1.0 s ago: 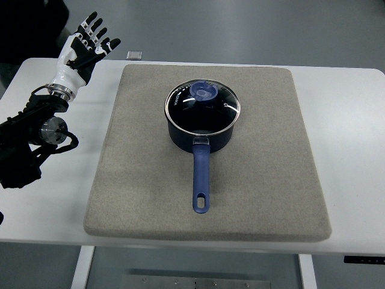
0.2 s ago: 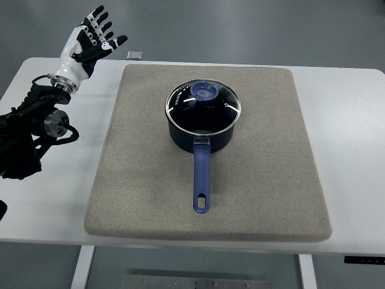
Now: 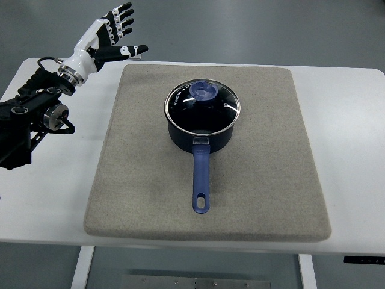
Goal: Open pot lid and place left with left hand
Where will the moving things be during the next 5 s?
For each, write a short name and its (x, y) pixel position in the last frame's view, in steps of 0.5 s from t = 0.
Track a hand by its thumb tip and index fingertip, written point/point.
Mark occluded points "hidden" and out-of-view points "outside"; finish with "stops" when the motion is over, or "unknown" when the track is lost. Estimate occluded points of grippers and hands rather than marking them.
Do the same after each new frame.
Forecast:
glass lid with blue knob: (202, 107) (202, 107) (202, 107) (202, 107) (202, 107) (202, 107) (202, 107) (198, 108) (194, 108) stops
white and black robot hand: (147, 48)/(131, 4) (162, 62)/(175, 3) (175, 86)/(213, 42) (177, 93)/(223, 64) (178, 98)/(227, 73) (179, 103)/(228, 80) (180, 108)/(229, 87) (183, 107)/(221, 91) (185, 107)/(214, 96) (186, 107)/(212, 96) (180, 105)/(214, 95)

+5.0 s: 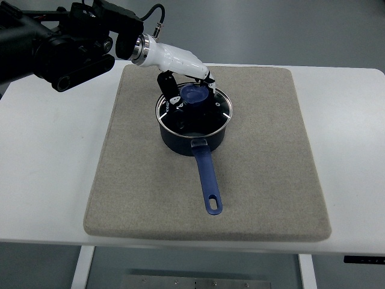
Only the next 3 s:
glass lid with blue knob: (194, 110) (193, 108) (176, 85) (135, 69) (125, 88) (132, 105) (133, 108)
white and black robot hand: (180, 105)/(214, 95) (180, 102)/(212, 91) (167, 81)/(192, 70) (129, 67)/(147, 55) (120, 87)/(136, 75) (129, 104)/(153, 79) (137, 67)/(137, 25)

